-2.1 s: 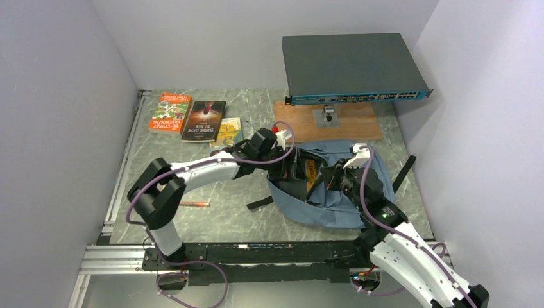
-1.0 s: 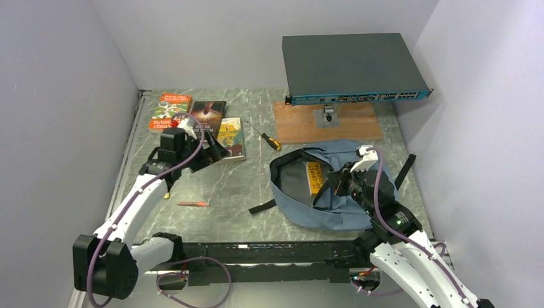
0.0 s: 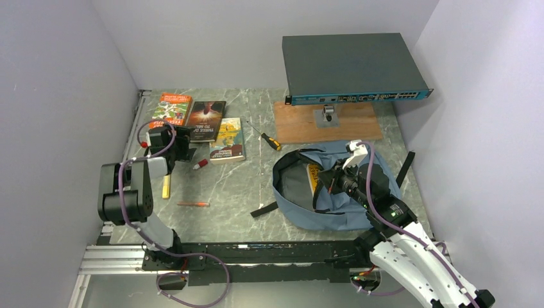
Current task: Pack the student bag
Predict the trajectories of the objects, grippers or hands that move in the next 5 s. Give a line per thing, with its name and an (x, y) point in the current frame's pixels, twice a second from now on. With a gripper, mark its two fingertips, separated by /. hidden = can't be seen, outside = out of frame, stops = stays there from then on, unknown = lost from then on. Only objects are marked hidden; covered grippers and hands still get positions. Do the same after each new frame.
dark book Three Days to See: (204, 121) (204, 120) (205, 115) (210, 110) (222, 120) (249, 144) (272, 174) (287, 182) (309, 178) hidden hidden
robot's left gripper: (195, 148)/(195, 128) (203, 140)/(201, 127) (201, 131)/(201, 131) (201, 111)/(201, 111) (202, 134)/(203, 134) (220, 142)/(221, 142) (250, 174)/(250, 174) (268, 182)/(268, 181) (296, 178)/(296, 178) (316, 179)/(317, 178) (310, 184)/(319, 178)
robot's right gripper: (319, 173)/(319, 172) (319, 171)/(319, 171) (319, 169)/(319, 169) (319, 168)/(319, 168) (326, 165)/(327, 165) (334, 160)/(334, 160) (321, 164)/(321, 164) (313, 171)/(313, 170) stops

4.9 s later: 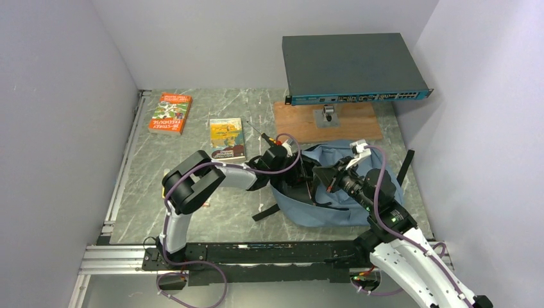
robot's left gripper: (311, 184)/(320, 178) (316, 180)/(318, 179) (301, 187)/(311, 183) (281, 173)/(292, 174) (215, 156)/(232, 152) (208, 151)/(224, 141) (203, 147)/(216, 139) (209, 150)/(213, 148) stops
robot's right gripper: (314, 168)/(314, 168) (314, 168)/(314, 168) (315, 168)/(315, 168) (316, 175)/(316, 174) (291, 169)/(306, 162) (243, 163)/(261, 160) (235, 156)/(249, 160) (238, 149)/(251, 154) (234, 152)/(246, 157) (234, 150)/(241, 155) (233, 153)/(235, 154)

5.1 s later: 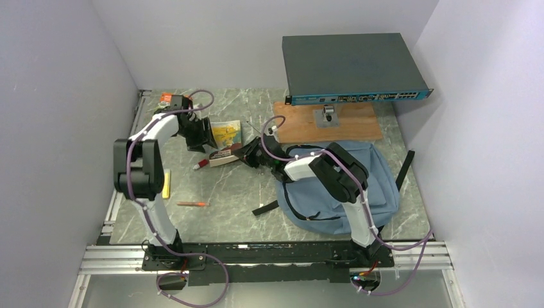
yellow illustrated paperback: (225, 141) (223, 127) (222, 116) (218, 93) (214, 70) (213, 71) (218, 75) (232, 74) (235, 79) (228, 70) (229, 63)
robot's left gripper: (205, 151)/(217, 147) (186, 132)/(206, 130) (217, 145)/(220, 136) (225, 143)/(216, 127) (229, 120)/(216, 104) (238, 115)/(225, 99) (236, 116)/(221, 101) (235, 113)/(220, 99) (236, 124)/(226, 112) (224, 120)/(213, 115) (232, 102)/(213, 97)
robot's right gripper: (233, 153)/(235, 155) (234, 141)/(235, 144) (233, 138)/(235, 140) (233, 115)/(236, 115) (224, 101)/(228, 101) (223, 103)/(227, 102) (237, 105)/(241, 104) (246, 97)/(248, 98) (251, 98)/(254, 101) (251, 90)/(252, 93) (255, 85)/(254, 88)

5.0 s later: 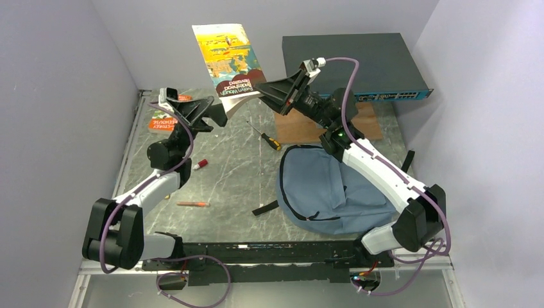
yellow illustrated paperback: (230, 62) (226, 71) (223, 80) (226, 92) (234, 112) (242, 131) (241, 126) (237, 117) (235, 109) (230, 109) (215, 123)
robot's left gripper: (233, 101)/(213, 96) (226, 100)/(207, 102) (222, 105)/(218, 106) (226, 109)/(225, 109) (230, 140)/(229, 143) (231, 153)/(229, 156) (231, 145)/(228, 154) (218, 129)/(216, 137) (218, 120)/(217, 123) (219, 122)/(218, 123) (190, 122)/(194, 122)
robot's right gripper: (255, 85)/(254, 88) (257, 95)/(257, 98) (245, 105)/(247, 107) (242, 113)/(248, 114) (256, 121)/(268, 110) (256, 132)/(257, 124) (255, 122)/(256, 121) (255, 113)/(256, 113) (253, 107)/(254, 108) (261, 115)/(268, 116) (274, 155)/(291, 150)

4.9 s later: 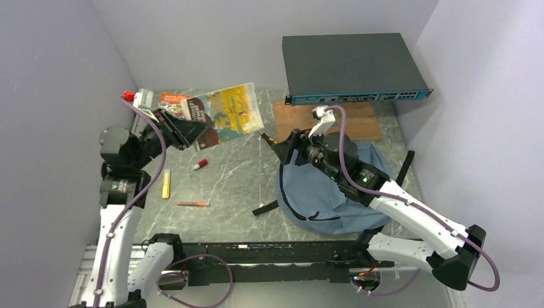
yellow illustrated paperback: (223, 116) (200, 141) (216, 150) (224, 151) (246, 157) (272, 173) (289, 170) (299, 164) hidden hidden hidden
robot's left gripper: (206, 121)/(208, 122) (191, 149)/(195, 148) (203, 152)/(207, 151) (208, 152)/(211, 151) (232, 157)/(234, 155) (259, 173)/(261, 171) (277, 169)/(279, 167) (302, 167)/(304, 165) (316, 171)/(319, 170) (307, 180)/(318, 175) (304, 184)/(317, 180)
robot's right gripper: (273, 145)/(290, 141) (271, 179)/(290, 172) (279, 183)/(297, 175) (294, 177)/(297, 176) (304, 170)/(305, 170) (304, 159)/(305, 159) (304, 160)/(305, 160) (302, 160)/(302, 160) (303, 161)/(303, 161) (307, 162)/(307, 162) (309, 160)/(309, 160)

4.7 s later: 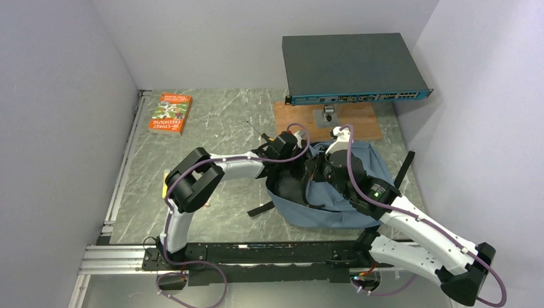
orange Treehouse book: (171, 113) (171, 113) (171, 113) (171, 113) (171, 113) (171, 113) (172, 113) (177, 111) (183, 115) (188, 117) (188, 117)
robot's left gripper: (316, 178)/(323, 175) (305, 181)/(311, 179) (308, 181)/(318, 178) (260, 160)/(273, 165) (166, 142)/(183, 129) (148, 143)/(158, 124) (144, 126)/(155, 111) (164, 125)/(164, 124) (188, 130)/(188, 130) (204, 151)/(204, 151) (165, 127)/(169, 110)
robot's right gripper: (307, 161)/(307, 161) (310, 161)/(311, 161) (310, 161)/(310, 161) (307, 164)/(310, 164) (294, 166)/(313, 160) (282, 163)/(300, 156) (282, 162)/(300, 154) (281, 159)/(300, 151) (271, 158)/(291, 150) (236, 141)/(257, 132) (223, 136)/(244, 127)

